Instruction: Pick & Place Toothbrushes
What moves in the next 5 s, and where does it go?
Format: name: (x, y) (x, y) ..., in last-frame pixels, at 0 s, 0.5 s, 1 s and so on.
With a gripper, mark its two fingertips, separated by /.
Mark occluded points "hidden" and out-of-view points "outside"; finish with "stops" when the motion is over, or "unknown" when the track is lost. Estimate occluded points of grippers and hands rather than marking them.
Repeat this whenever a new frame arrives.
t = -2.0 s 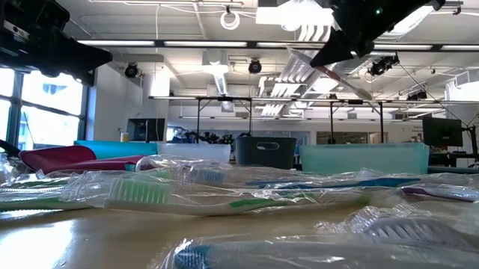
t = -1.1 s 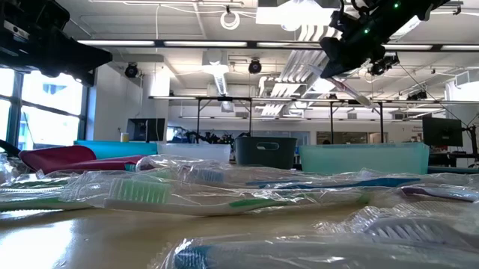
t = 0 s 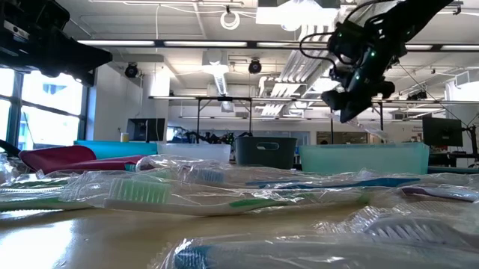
wrapped red toothbrush: (358, 126) (358, 140) (358, 148) hidden hidden hidden hidden hidden hidden hidden hidden
robot's right gripper: (344, 122)/(345, 122) (347, 141)/(348, 141) (354, 152)/(355, 151) (353, 154)/(356, 153) (352, 151)/(357, 149) (329, 115)/(329, 115) (293, 62)/(293, 62) (288, 71)/(288, 71) (288, 85)/(288, 85) stops

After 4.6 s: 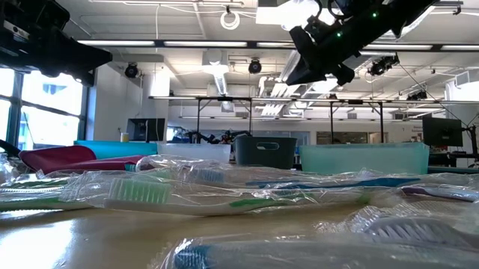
robot's left gripper: (110, 63)/(110, 63) (110, 63)/(110, 63) (110, 63)/(110, 63) (110, 63)/(110, 63) (110, 59)/(110, 59) (110, 56)/(110, 56) (113, 59)/(113, 59) (118, 61)/(118, 61) (125, 70)/(125, 70) (134, 73)/(134, 73) (136, 73)/(136, 73)

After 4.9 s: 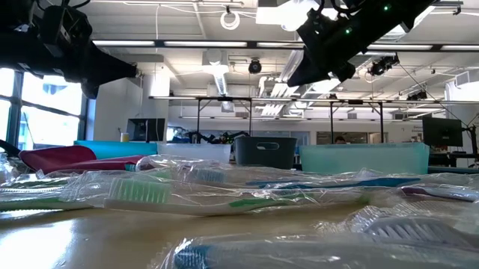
robot's right gripper: (289, 85)/(289, 85) (289, 85)/(289, 85) (286, 78)/(286, 78) (302, 71)/(302, 71) (336, 92)/(336, 92) (346, 96)/(346, 96) (358, 100)/(358, 100) (359, 100)/(359, 100) (359, 100)/(361, 101) (363, 101)/(364, 102) (393, 100)/(390, 101)

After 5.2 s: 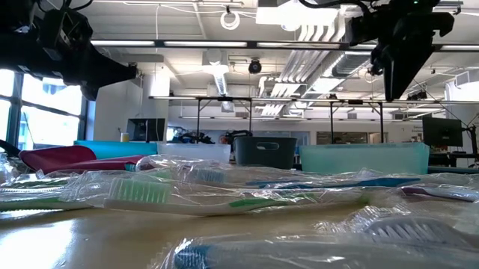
robot's right gripper: (395, 99)/(391, 100) (408, 127)/(403, 127) (430, 151)/(424, 151) (453, 169)/(448, 168) (460, 176)/(454, 175) (466, 187)/(458, 184) (467, 195)/(460, 191) (464, 194)/(460, 192) stops

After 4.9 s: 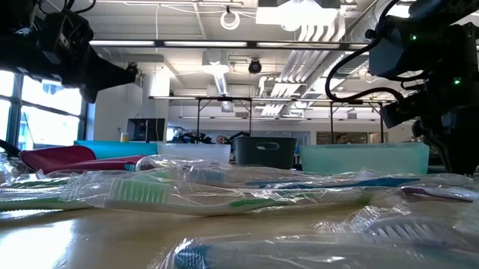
wrapped green toothbrush: (454, 182) (454, 182) (414, 161) (368, 132) (295, 97) (259, 68) (246, 65) (248, 80) (250, 94) hidden hidden
robot's left gripper: (134, 81)/(134, 81) (134, 81)/(134, 81) (134, 81)/(134, 81) (135, 79)/(135, 79) (137, 72)/(137, 72) stops
robot's right gripper: (461, 194)/(460, 193) (456, 187)/(455, 187) (407, 165)/(407, 165) (351, 130)/(351, 130) (279, 91)/(279, 92) (246, 53)/(246, 53) (244, 74)/(245, 74) (249, 67)/(250, 67) (252, 89)/(252, 90) (254, 116)/(254, 116) (259, 122)/(260, 123)

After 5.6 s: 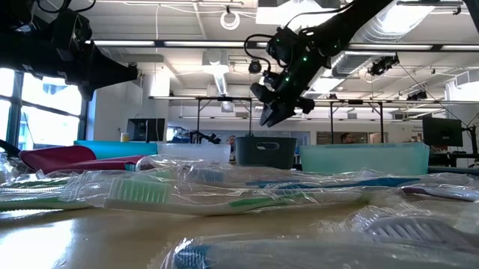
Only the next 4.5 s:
robot's left gripper: (137, 76)/(137, 76) (137, 76)/(137, 76) (137, 76)/(137, 76) (137, 78)/(137, 78) (136, 79)/(136, 79) (136, 81)/(136, 81) (135, 83)/(135, 83) (135, 86)/(135, 86) stops
robot's right gripper: (262, 124)/(269, 125) (259, 120)/(266, 122) (253, 116)/(257, 118) (237, 96)/(237, 97) (229, 71)/(229, 72) (228, 69)/(228, 69) (216, 54)/(216, 54) (249, 34)/(249, 35) (295, 50)/(295, 50) (320, 80)/(320, 80)

